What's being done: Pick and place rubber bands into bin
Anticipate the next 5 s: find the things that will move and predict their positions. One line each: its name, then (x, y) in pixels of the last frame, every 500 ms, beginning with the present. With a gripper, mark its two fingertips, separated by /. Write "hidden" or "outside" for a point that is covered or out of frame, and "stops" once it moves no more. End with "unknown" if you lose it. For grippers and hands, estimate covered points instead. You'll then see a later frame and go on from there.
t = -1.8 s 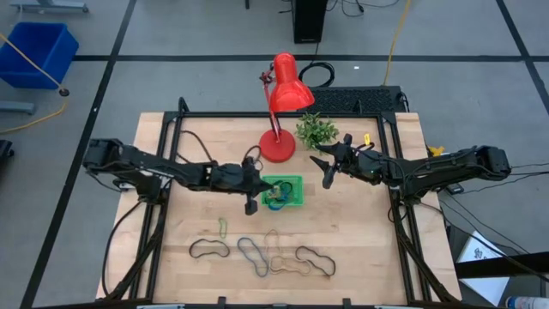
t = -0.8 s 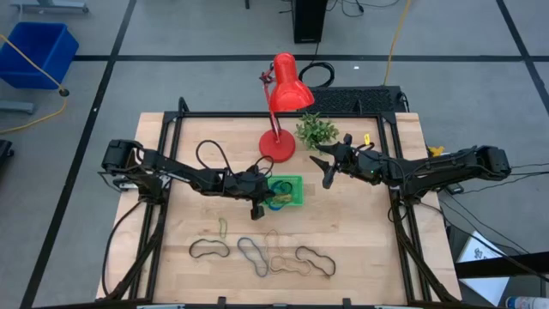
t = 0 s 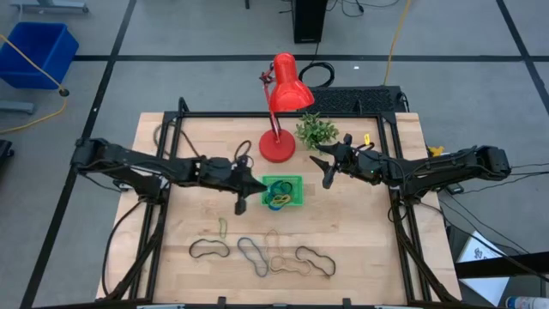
light green rubber band: (223, 227) (223, 227) (223, 227) (223, 227) (223, 227) (223, 227) (223, 227) hidden (251, 195) (263, 189) (273, 191)
robot's left gripper: (267, 188)/(267, 190) (257, 192)/(257, 194) (257, 189)/(256, 197) (240, 201)/(239, 209) (226, 208)/(225, 217) (224, 216)/(222, 224) (223, 220)/(223, 221) (226, 220)/(226, 220) (248, 193)/(248, 193) (261, 174)/(261, 174) (272, 185)/(272, 186)

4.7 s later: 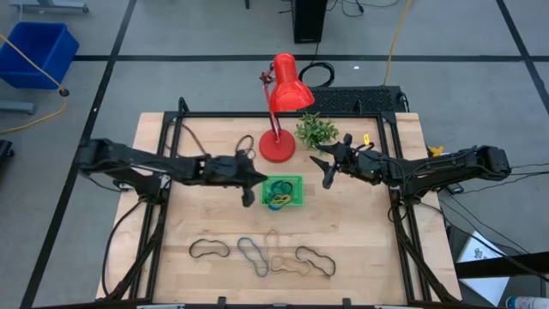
light green rubber band: (269, 185) (275, 194) stops
black rubber band: (209, 248) (209, 248) (209, 248) (209, 248) (209, 248) (209, 248) (209, 248) (209, 249) (210, 250) (210, 250) (226, 240)
robot's left gripper: (268, 178)/(268, 178) (272, 188)/(272, 189) (273, 187)/(274, 190) (274, 188)/(274, 192) (267, 183)/(267, 187) (241, 208)/(239, 213) (223, 224)/(221, 229) (223, 238)/(221, 242) (224, 240)/(222, 244) (222, 249)/(221, 250) (236, 233)/(236, 233)

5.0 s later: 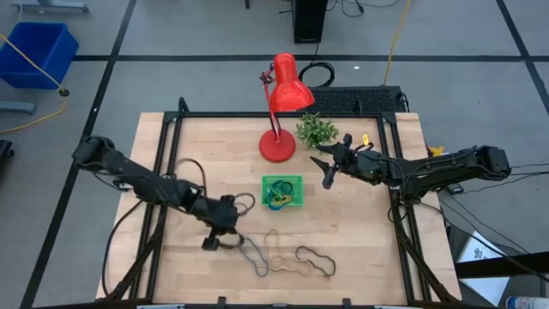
black rubber band: (226, 240) (252, 195) (268, 179) (281, 186) stops
robot's left gripper: (236, 233)/(236, 233) (258, 186)/(258, 187) (273, 169)/(273, 169) (281, 178)/(282, 179) (280, 187)/(281, 187) (281, 187)/(281, 189) (282, 180)/(282, 182) (267, 165)/(267, 167) (265, 171)/(265, 175) (265, 180)/(262, 191) (247, 209)/(245, 217)

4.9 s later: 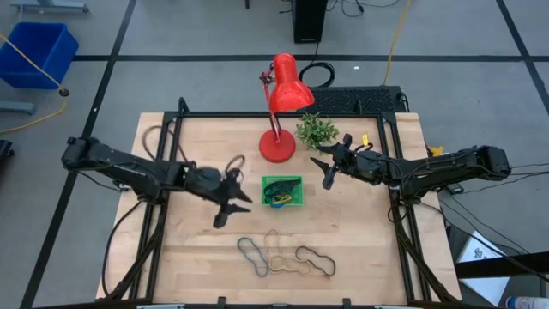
blue rubber band: (253, 257) (253, 257) (253, 257) (252, 244) (249, 223) (251, 205) (269, 195) (285, 188) (283, 192) stops
robot's left gripper: (252, 203)/(250, 212) (244, 226)/(242, 233) (248, 233)/(246, 239) (245, 236)/(244, 240) (247, 236)/(246, 237) (257, 190)/(257, 190) (273, 162)/(273, 162) (287, 174)/(287, 174) (287, 187)/(287, 188) (278, 186)/(279, 188) (278, 186)/(279, 187)

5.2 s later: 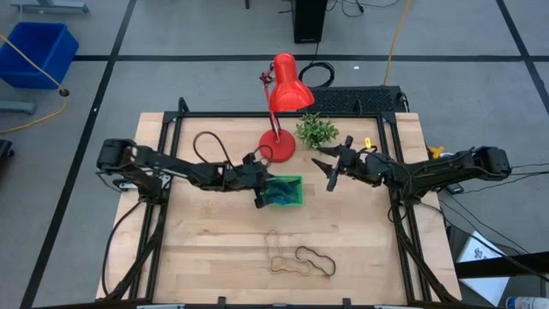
black rubber band: (316, 260) (316, 260) (316, 260) (316, 260) (316, 260) (316, 260) (316, 260) (314, 253) (307, 216) (301, 178) (282, 188)
robot's left gripper: (275, 177)/(276, 181) (268, 167)/(269, 171) (266, 164)/(268, 168) (262, 168)/(263, 172) (262, 168)/(263, 172) (262, 168)/(263, 172) (262, 168)/(263, 172) (262, 168)/(263, 172) (262, 168)/(263, 172) (260, 164)/(261, 168) (251, 155)/(253, 159)
robot's right gripper: (312, 158)/(316, 149) (311, 171)/(313, 160) (307, 207)/(306, 195) (302, 245)/(301, 234) (303, 252)/(302, 242) (300, 253)/(299, 243) (305, 251)/(304, 244) (303, 246)/(303, 245) (301, 199)/(301, 199) (300, 161)/(300, 161) (286, 169)/(286, 169)

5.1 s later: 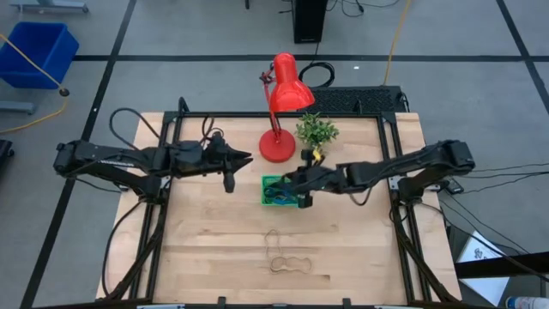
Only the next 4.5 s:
robot's left gripper: (252, 155)/(253, 159) (251, 157)/(252, 161) (250, 157)/(252, 161) (250, 158)/(252, 162) (250, 158)/(251, 162) (249, 158)/(251, 163) (249, 159)/(250, 163) (245, 162)/(246, 167) stops
robot's right gripper: (286, 174)/(286, 174) (280, 188)/(280, 188) (276, 186)/(277, 186) (276, 186)/(277, 185) (276, 187)/(277, 181) (282, 198)/(282, 190) (290, 235)/(289, 227) (286, 260)/(284, 253) (291, 262)/(289, 255) (293, 256)/(292, 256)

